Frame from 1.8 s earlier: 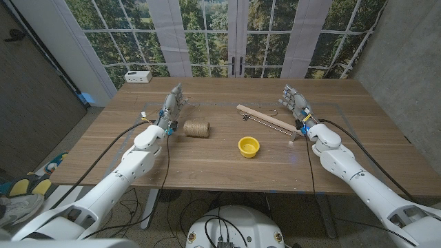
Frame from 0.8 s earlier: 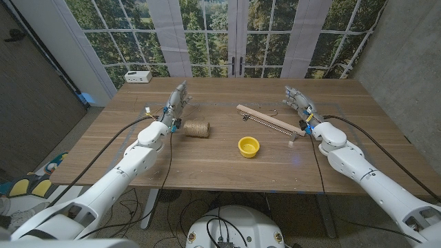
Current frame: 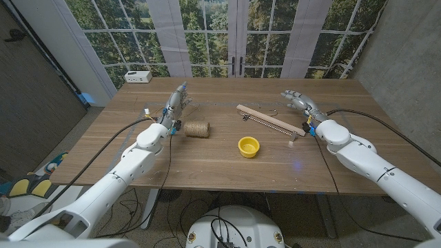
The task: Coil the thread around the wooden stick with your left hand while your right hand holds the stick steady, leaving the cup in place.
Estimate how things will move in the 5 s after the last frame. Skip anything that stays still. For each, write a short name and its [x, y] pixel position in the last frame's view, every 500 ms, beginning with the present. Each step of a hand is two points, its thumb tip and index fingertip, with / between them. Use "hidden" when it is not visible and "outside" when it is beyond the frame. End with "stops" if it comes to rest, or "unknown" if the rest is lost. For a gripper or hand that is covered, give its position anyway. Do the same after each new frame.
right robot hand: [287, 105]/[281, 94] [291, 107]/[282, 99] [285, 103]/[288, 96] [283, 105]/[288, 98] [282, 107]/[288, 99] [282, 110]/[289, 102] [281, 114]/[289, 105] [281, 118]/[288, 109] [280, 121]/[288, 112] [280, 124]/[288, 115] [282, 126]/[287, 117]

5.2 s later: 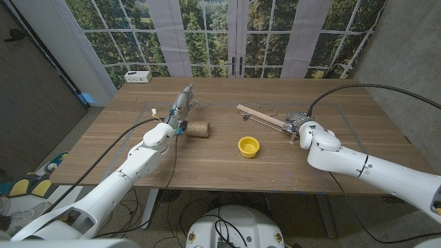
wooden clip hanger: [270, 123] [271, 122] [273, 121] [275, 118] [276, 110] [275, 103] [273, 95] [273, 92] stops
left robot hand: [197, 103]/[192, 83] [197, 102]/[192, 83] [196, 102]/[191, 83] [196, 101]/[192, 82] [196, 100]/[192, 81] [196, 95]/[191, 82] [197, 89]/[189, 85] [198, 93]/[185, 87] [196, 101]/[186, 92] [195, 109]/[186, 96] [194, 116]/[186, 101]
right robot hand: [283, 127]/[287, 118] [285, 127]/[289, 118] [286, 127]/[290, 118] [287, 127]/[291, 117] [288, 123]/[292, 111] [288, 118]/[292, 107] [289, 113]/[293, 102] [289, 110]/[294, 100] stops

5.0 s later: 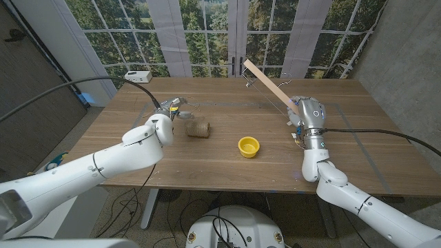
spool of brown twine: [196, 129] [196, 129] [196, 129] [196, 129] [196, 129] [197, 129] [199, 128] [199, 120] [197, 103] [194, 85] [194, 69]
left robot hand: [194, 116]/[186, 101] [192, 120]/[189, 105] [195, 123]/[191, 109] [197, 126]/[194, 114] [198, 130]/[196, 117] [197, 133]/[198, 119] [198, 135]/[199, 119] [198, 127]/[199, 111] [196, 109]/[197, 93] [195, 91]/[194, 75] [196, 76]/[195, 59]

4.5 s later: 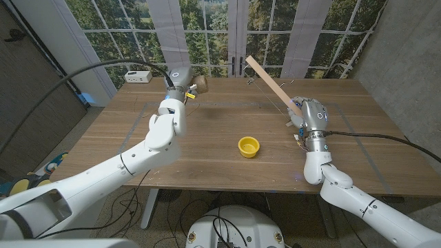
wooden clip hanger: [274, 90] [268, 93] [262, 95] [252, 96] [242, 95] [235, 93] [233, 92] [232, 91] [235, 87] [240, 82] [249, 69]
spool of brown twine: [194, 85] [194, 69] [194, 53] [197, 42] [204, 35] [217, 29] [228, 26] [238, 24] [247, 28] [252, 37] [252, 56]
left robot hand: [195, 91]/[194, 75] [196, 76]/[195, 59] [196, 60]/[195, 43] [197, 49]/[197, 32] [204, 42]/[205, 24] [218, 37]/[218, 18] [228, 37]/[228, 14] [238, 37]/[237, 11] [245, 42]/[246, 13] [249, 50]/[252, 21] [249, 68]/[250, 41]
right robot hand: [289, 110]/[293, 100] [283, 111]/[287, 101] [278, 113]/[282, 102] [270, 112]/[273, 102] [264, 112]/[266, 101] [258, 109]/[260, 98] [254, 106]/[255, 96] [251, 104]/[252, 93] [251, 99]/[252, 89] [256, 94]/[258, 84] [265, 83]/[267, 72]

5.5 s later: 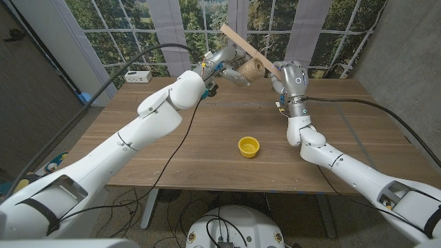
wooden clip hanger: [254, 58] [256, 55] [258, 52] [256, 50] [251, 51] [245, 53] [244, 54] [241, 56] [240, 60] [237, 64] [234, 68]
spool of brown twine: [249, 72] [240, 86] [230, 100] [217, 103] [208, 92] [205, 76] [205, 56] [205, 38] [209, 19] [213, 9] hidden
left robot hand: [248, 84]/[248, 59] [239, 96]/[237, 74] [230, 109]/[227, 89] [219, 110]/[214, 92] [210, 99]/[204, 82] [209, 83]/[202, 65] [208, 64]/[201, 46] [209, 46]/[201, 26] [211, 26]/[204, 9] [215, 16]/[209, 0] outside
right robot hand: [271, 75]/[275, 64] [273, 73]/[278, 62] [276, 72]/[280, 61] [275, 71]/[280, 60] [272, 72]/[275, 60] [268, 73]/[271, 62] [266, 74]/[270, 63] [265, 76]/[268, 65] [264, 79]/[267, 68] [262, 81]/[264, 70] [258, 84]/[261, 73]

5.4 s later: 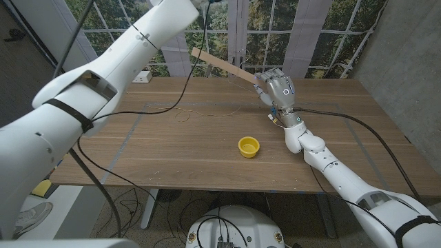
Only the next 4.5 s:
wooden clip hanger: [232, 71] [233, 70] [236, 68] [241, 65] [246, 61] [252, 57] [257, 53] [261, 50] stops
spool of brown twine: hidden hidden [279, 0] [284, 22] [280, 44] [266, 60] [249, 72] [231, 83] [219, 87] [208, 82]
left robot hand: outside outside [278, 8]/[274, 0] [283, 35]/[283, 9] [279, 58]/[279, 26] [266, 74]/[264, 44] [250, 84]/[245, 59] [234, 91]/[226, 74] [223, 93]/[213, 80] [214, 87]/[203, 76]
right robot hand: [255, 85]/[258, 74] [256, 85]/[258, 74] [258, 83]/[260, 73] [262, 81]/[265, 71] [267, 79]/[271, 68] [272, 75]/[276, 64] [276, 72]/[281, 61] [280, 70]/[285, 59] stops

